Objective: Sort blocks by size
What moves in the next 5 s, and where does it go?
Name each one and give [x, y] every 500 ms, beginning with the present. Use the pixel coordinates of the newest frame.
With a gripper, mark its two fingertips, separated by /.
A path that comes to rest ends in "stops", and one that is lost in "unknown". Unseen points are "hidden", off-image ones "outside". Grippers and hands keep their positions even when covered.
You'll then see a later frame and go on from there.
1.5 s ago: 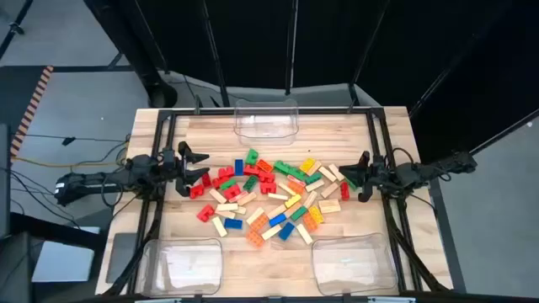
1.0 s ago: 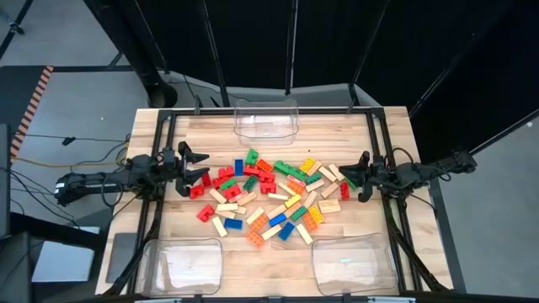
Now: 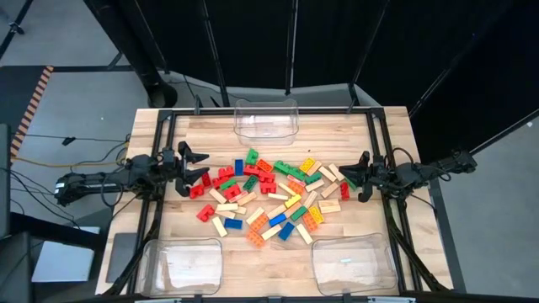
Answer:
red studded brick: [344, 191] [344, 191] [344, 191] [344, 191] [344, 191] [344, 191] [344, 191] [345, 191] hidden [292, 117] [277, 125]
robot's left gripper: [209, 156]/[209, 169] [203, 152]/[201, 163] [190, 131]/[190, 137] [188, 129]/[188, 134] [188, 129]/[189, 134] [189, 129]/[190, 134] [189, 129]/[190, 135] [190, 130]/[191, 135] stops
robot's right gripper: [338, 170]/[338, 167] [339, 168]/[339, 166] [363, 143]/[363, 141] [368, 134]/[369, 133] [361, 163]/[362, 162] [356, 182]/[370, 174] [340, 192]/[355, 187] [340, 194]/[350, 190] [337, 191]/[342, 189] [294, 132]/[298, 130] [269, 110]/[277, 103]

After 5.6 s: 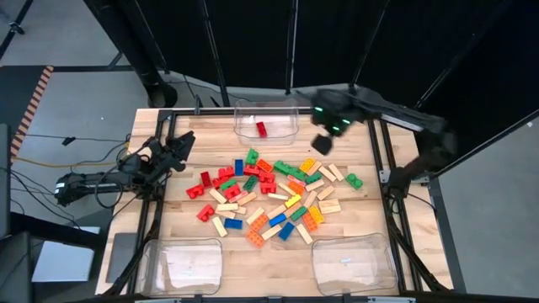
green notched block: [354, 181] [354, 181] [354, 181] [354, 186] [353, 212] [352, 239] [350, 252] [351, 257] [353, 262] stops
robot's right gripper: [321, 146]/[331, 133] [348, 175]/[359, 164] [350, 188]/[360, 177] [353, 190]/[358, 185] [346, 187]/[350, 181] [357, 248]/[357, 241] [358, 269]/[360, 251] [342, 218]/[348, 203] [332, 160]/[342, 149] [330, 169]/[340, 159] [326, 174]/[336, 165]

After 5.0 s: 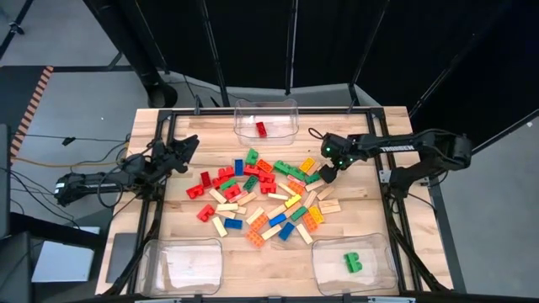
plain wooden block: hidden hidden hidden hidden hidden hidden hidden hidden [199, 251] [200, 261] [200, 262]
robot's left gripper: [197, 137]/[199, 142] [198, 137]/[199, 142] [198, 137]/[199, 142] [198, 138]/[201, 143] [198, 138]/[200, 143] [198, 138]/[200, 143] [199, 138]/[200, 143] [204, 145]/[205, 152] [207, 151]/[207, 159] stops
robot's right gripper: [326, 174]/[336, 165] [331, 167]/[332, 167] [331, 167]/[335, 163] [332, 177]/[341, 166] [335, 173]/[339, 169] [309, 155]/[312, 151] [251, 182]/[251, 176] [206, 233]/[204, 226] [200, 261]/[198, 255] [207, 262]/[204, 247] [280, 203]/[278, 189]

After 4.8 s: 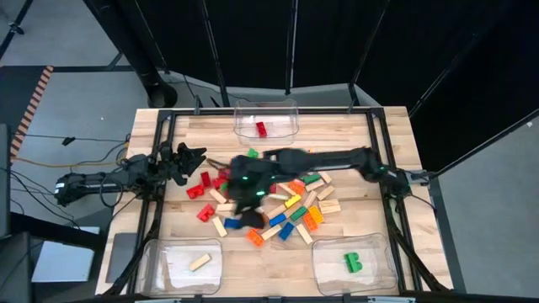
yellow studded brick: [292, 200] [292, 200] [292, 200] [290, 203] [286, 199] hidden [269, 124] hidden hidden [277, 126] [277, 126]
robot's right gripper: [239, 229]/[237, 216] [292, 204]/[290, 190] [295, 210]/[292, 198] [293, 204]/[292, 200] [290, 200]/[290, 199] [278, 169]/[278, 169] [280, 105]/[280, 105] [276, 110]/[278, 108] [282, 174]/[283, 171] [276, 176]/[284, 160] [276, 168]/[285, 154]

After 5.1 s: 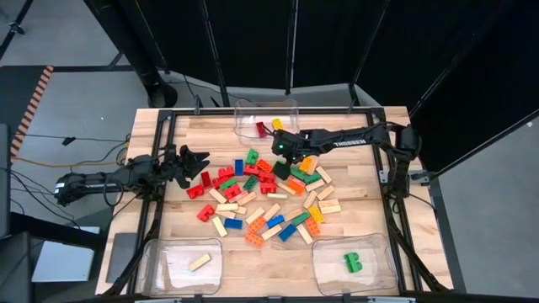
green notched block: hidden [283, 167] [287, 173] [291, 179] [321, 226] hidden [339, 264] stops
robot's right gripper: [277, 168]/[285, 155] [277, 172]/[285, 159] [281, 171]/[285, 164] [280, 167]/[285, 159] [321, 234]/[327, 226] [335, 253]/[343, 244] [326, 244]/[341, 229] [314, 180]/[315, 163] [312, 185]/[311, 171] [314, 182]/[313, 175] [303, 175]/[304, 171]

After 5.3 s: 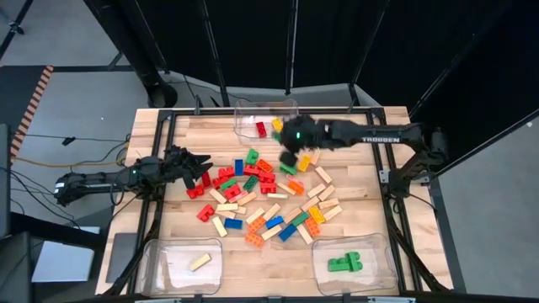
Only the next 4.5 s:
green studded brick: [280, 137] [271, 136] [263, 136] stops
green notched block: [288, 168] [288, 168] [288, 168] [288, 168] [288, 168] [288, 168] [287, 166] [308, 199] [329, 231] [341, 251]
robot's right gripper: [282, 140]/[284, 137] [265, 127]/[271, 122] [283, 144]/[289, 133] [286, 166]/[292, 156] [284, 171]/[291, 158] [285, 176]/[292, 165] [286, 172]/[290, 165] [319, 231]/[324, 223] [347, 267]/[353, 258] [322, 236]/[341, 224]

